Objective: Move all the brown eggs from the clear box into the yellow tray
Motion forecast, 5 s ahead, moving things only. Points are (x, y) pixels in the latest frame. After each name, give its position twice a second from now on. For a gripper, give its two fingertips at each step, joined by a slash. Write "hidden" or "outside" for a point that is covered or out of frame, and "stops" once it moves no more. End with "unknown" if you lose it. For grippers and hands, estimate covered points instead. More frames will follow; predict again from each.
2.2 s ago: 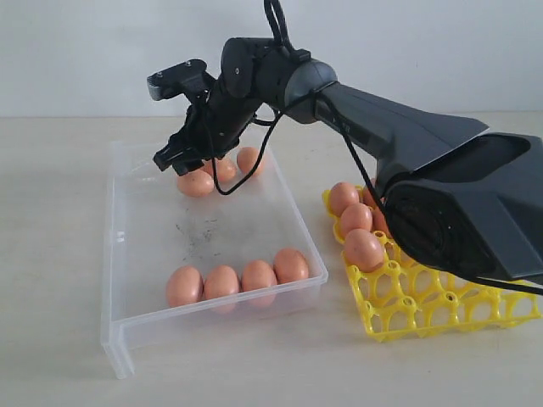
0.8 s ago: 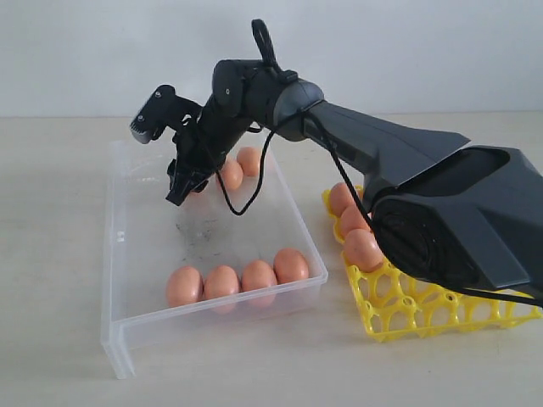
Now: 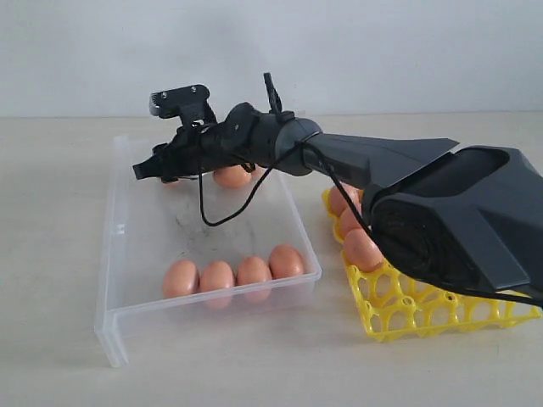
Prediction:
clear plastic box: (204, 239) (198, 230) (198, 230) (198, 230) (198, 230) (198, 230) (198, 230) (198, 230) (198, 230) (203, 227) (203, 227)
brown egg: (172, 174) (148, 148) hidden hidden hidden hidden hidden hidden (193, 176) (195, 170) (327, 213)
brown egg: (232, 176) hidden hidden (232, 169) (233, 169) (234, 169) (241, 176) (250, 185) (259, 192) hidden (262, 189)
brown egg: (254, 162) hidden hidden (241, 151) (241, 151) (241, 151) hidden hidden (241, 151) stops
brown egg: (181, 281) (174, 270) (174, 270) (174, 270) (164, 271) (152, 273) (157, 272) (166, 271) (174, 270) (179, 268) (179, 268)
brown egg: (217, 284) (209, 273) (209, 273) (209, 273) (209, 273) (209, 273) (209, 273) (209, 273) (209, 273) (215, 271) (215, 271)
brown egg: (254, 279) (246, 272) (246, 271) (246, 270) (246, 270) (246, 270) (246, 270) (246, 270) (246, 270) (250, 268) (250, 268)
brown egg: (287, 265) (280, 259) (279, 257) (278, 256) (277, 256) (277, 256) (277, 256) (277, 256) (277, 256) (283, 254) (283, 254)
robot's right gripper: (155, 167)/(179, 159) (137, 151)/(162, 138) (127, 157)/(145, 135) (198, 117)/(210, 94) (166, 124)/(190, 109) (104, 132)/(134, 119) (120, 152)/(147, 137) (145, 131)/(166, 121) (184, 177)/(206, 168) (182, 172)/(203, 158) (356, 217)/(383, 208)

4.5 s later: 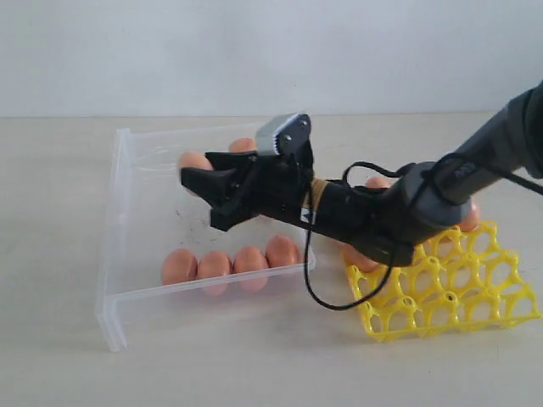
brown egg: (195, 170) (327, 213) (391, 237) (398, 244) (399, 246) (398, 248) (398, 250) (399, 250) (399, 250) (399, 246) (399, 242)
robot's right gripper: (182, 172)/(203, 158) (356, 217)/(383, 208) (380, 242)/(409, 232) (386, 250)/(416, 241) (381, 241)/(412, 231) (400, 236)/(417, 230) (412, 254)/(412, 254) (407, 283)/(407, 283) (405, 239)/(406, 239) (401, 281)/(401, 281) (407, 254)/(407, 254)

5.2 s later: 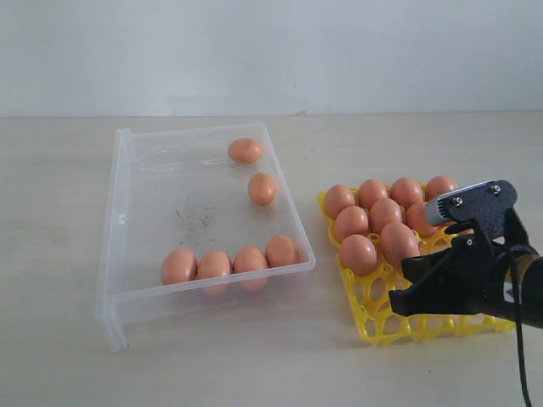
clear plastic box: (203, 227) (203, 227) (203, 227) (203, 227) (203, 227) (203, 227) (203, 227) (203, 227) (204, 227) (212, 225) (231, 220)
brown egg: (179, 268) (179, 268) (179, 268) (179, 268) (179, 268) (179, 268) (179, 268) (180, 268) (180, 268) (187, 265) (207, 259)
brown egg: (215, 271) (215, 271) (215, 271) (215, 271) (215, 271) (215, 271) (215, 271) (215, 272) (216, 272) (223, 270) (242, 265)
brown egg: (250, 268) (250, 268) (250, 268) (250, 268) (250, 268) (250, 268) (250, 268) (251, 268) (252, 268) (259, 266) (277, 262)
brown egg: (283, 254) (283, 254) (283, 254) (283, 254) (283, 254) (283, 254) (283, 254) (283, 254) (284, 254) (292, 252) (309, 248)
robot's right gripper: (408, 268)/(408, 268) (363, 189)/(364, 189) (353, 238)/(353, 238) (362, 215)/(362, 215) (381, 126)/(381, 126) (279, 122)/(279, 122) (241, 146)/(241, 145) (255, 158)/(272, 156) (229, 186)/(264, 188) (244, 184)/(276, 182) (247, 177)/(274, 177)

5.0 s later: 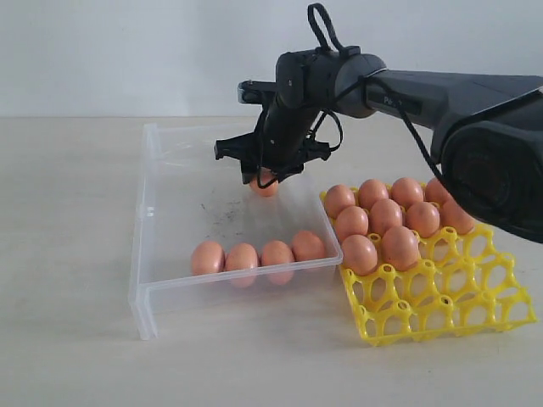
brown egg: (264, 181) (204, 153) (270, 155) (345, 167) (454, 220) (434, 217) (444, 234) (440, 233) (435, 233) stops
robot's right gripper: (247, 177)/(274, 177) (183, 142)/(209, 136) (218, 112)/(248, 112) (353, 170)/(387, 170) (433, 215)/(471, 220) (418, 213)/(456, 216) (424, 231)/(463, 232) (416, 224)/(453, 225) (413, 227)/(460, 231) (420, 194)/(472, 196) (433, 237)/(434, 237)

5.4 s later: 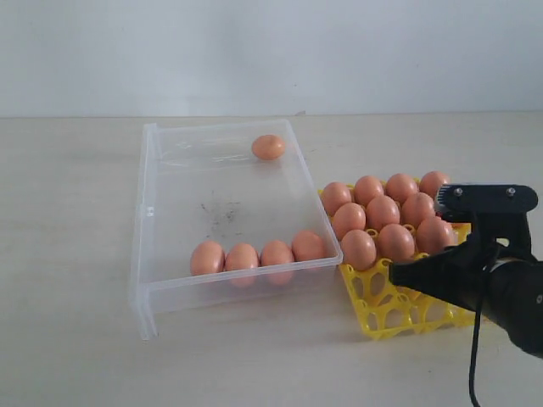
robot's right gripper: (445, 261)/(447, 261) (423, 192)/(424, 192) (315, 286)/(317, 285) (302, 321)/(303, 319) (305, 295)/(306, 294) (300, 316)/(301, 315) (298, 317)/(299, 316) (141, 251)/(143, 249) (210, 238)/(237, 230) (199, 243)/(233, 242) (191, 262)/(224, 262)

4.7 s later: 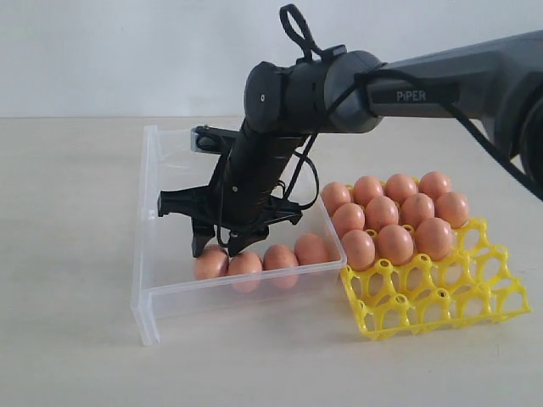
brown egg: (210, 265) (207, 270) (231, 242) (287, 212) (285, 207) (282, 208) hidden hidden hidden hidden (294, 196)
brown egg: (244, 270) (244, 276) (238, 276) (242, 278) (242, 279) (241, 279) (234, 278) (223, 278) (218, 273) (252, 276) (257, 270)
brown egg: (280, 267) (280, 270) (277, 271) (282, 270) (282, 270) (281, 271) (278, 271) (277, 271) (271, 257) (228, 187) (419, 189)
robot's right gripper: (195, 251)/(230, 252) (191, 262)/(222, 260) (204, 221)/(205, 221) (203, 244)/(243, 223) (251, 218)/(295, 205) (232, 254)/(280, 245) (255, 270)/(302, 262) (253, 277)/(298, 269) (256, 259)/(287, 251) (216, 200)/(244, 190) (461, 204)/(499, 211)

